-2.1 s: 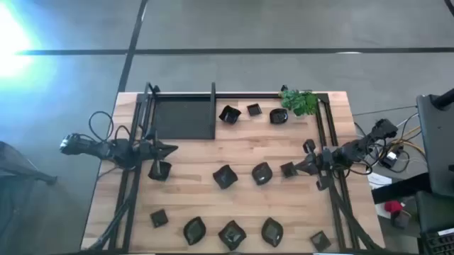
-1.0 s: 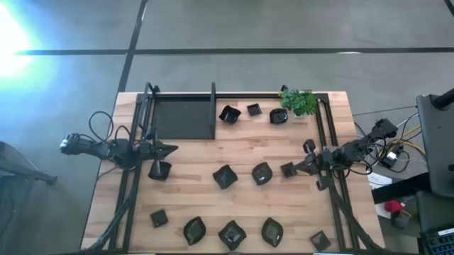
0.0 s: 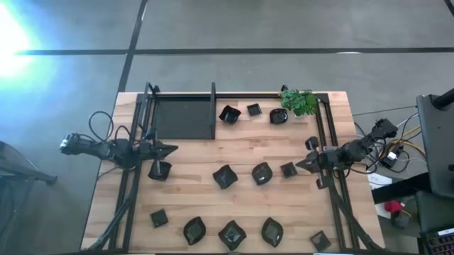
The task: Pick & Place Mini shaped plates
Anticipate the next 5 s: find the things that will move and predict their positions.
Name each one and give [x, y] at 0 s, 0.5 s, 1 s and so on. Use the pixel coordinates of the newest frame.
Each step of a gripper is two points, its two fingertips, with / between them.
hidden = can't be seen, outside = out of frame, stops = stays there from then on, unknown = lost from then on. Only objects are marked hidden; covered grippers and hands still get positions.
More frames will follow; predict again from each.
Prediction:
robot's left gripper: [179, 150]/[179, 150] [180, 150]/[180, 150] [180, 150]/[180, 150] [177, 146]/[177, 146] [180, 143]/[180, 143] [170, 151]/[170, 151] [164, 156]/[164, 156] [162, 161]/[166, 163] [170, 166]/[174, 169] [168, 170]/[172, 173] [166, 169]/[170, 171]
robot's right gripper: [297, 164]/[297, 164] [302, 144]/[302, 144] [308, 135]/[308, 135] [308, 134]/[308, 134] [307, 134]/[307, 133] [306, 133]/[306, 133] [304, 131]/[304, 131] stops

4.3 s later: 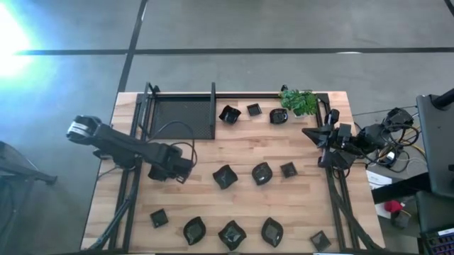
black wavy mini bowl: [160, 171] [159, 171] [159, 171] [160, 171] [165, 173] [183, 174] [200, 175] [216, 176] [224, 176] [221, 176] [219, 176]
robot's left gripper: [169, 170]/[173, 173] [168, 169]/[172, 171] [166, 169]/[170, 171] [168, 169]/[172, 170] [175, 173]/[175, 173] [190, 173]/[190, 173] [208, 174]/[208, 174] [226, 172]/[226, 172] [234, 174]/[234, 174] [228, 176]/[228, 176] [226, 178]/[226, 178]

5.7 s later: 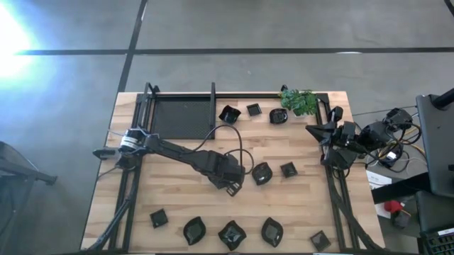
black wavy mini bowl: [221, 177] [221, 177] [221, 177] [221, 177] [221, 177] [221, 177] [221, 178] [221, 178] [221, 178] [218, 177] [204, 159]
black wavy mini bowl: [221, 177] [221, 177] [221, 177] [221, 177] [221, 177] [221, 177] [221, 178] [221, 178] [221, 178] [218, 177] [204, 160]
robot's left gripper: [225, 178]/[227, 179] [222, 173]/[224, 175] [214, 170]/[216, 171] [213, 170]/[215, 172] [213, 170]/[215, 172] [212, 168]/[215, 170] [215, 172]/[217, 174] [216, 174]/[216, 174] [216, 174]/[216, 174] [216, 174]/[216, 174] [197, 153]/[197, 153]

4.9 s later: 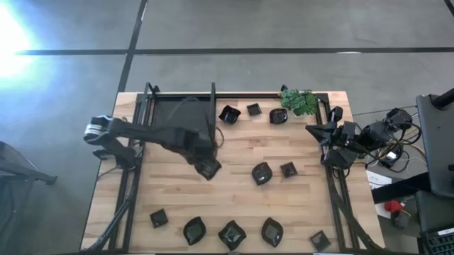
black wavy mini bowl: [208, 167] [190, 128] [175, 108] [172, 109] stops
black wavy mini bowl: [208, 168] [190, 129] [175, 109] [172, 109] stops
robot's left gripper: [201, 161]/[201, 161] [183, 125]/[183, 125] [167, 106]/[167, 106] [168, 104]/[168, 104] [166, 104]/[166, 104] [165, 102]/[165, 102] stops

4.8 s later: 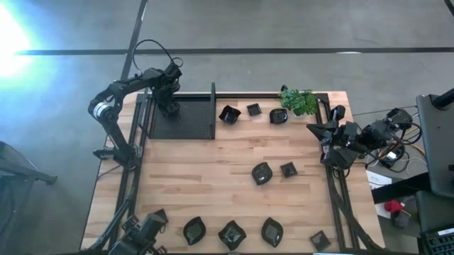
small black leaf-shaped plate: [262, 174] [262, 174] [262, 174] [262, 174] [262, 174] [262, 174] [262, 174] [262, 174] [262, 174] [257, 170] [253, 167]
robot's left gripper: [164, 101]/[165, 102] [164, 99]/[165, 101] [168, 87]/[169, 89] [184, 107]/[186, 109] [195, 145]/[196, 148] [190, 182]/[190, 186] [188, 183]/[189, 187] [187, 183]/[188, 186] stops
robot's right gripper: [307, 126]/[307, 126] [307, 126]/[307, 126] [308, 121]/[308, 121] [305, 125]/[305, 125] [294, 143]/[294, 143] [284, 160]/[284, 160] [272, 171]/[272, 171] [272, 179]/[272, 179] [274, 183]/[274, 183] [266, 183]/[266, 183] [253, 179]/[253, 179]

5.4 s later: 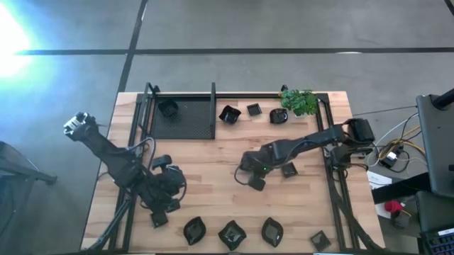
black leaf-shaped plate: [194, 231] [194, 231] [195, 231] [195, 232] [195, 232] [196, 233] [198, 233] [202, 228] [212, 198] [222, 172] [228, 159]
robot's left gripper: [185, 182]/[186, 185] [189, 196]/[189, 199] [193, 211]/[193, 214] [190, 221]/[191, 224] [190, 223]/[191, 226] [191, 226]/[192, 228] [192, 230]/[192, 230] [197, 220]/[197, 220] [209, 187]/[209, 187] [217, 161]/[217, 161] [230, 156]/[230, 156]
robot's right gripper: [253, 174]/[253, 174] [254, 173]/[254, 173] [263, 169]/[263, 169] [275, 161]/[275, 161] [279, 157]/[279, 157] [279, 157]/[279, 157] [278, 154]/[278, 154] [279, 154]/[279, 154] stops

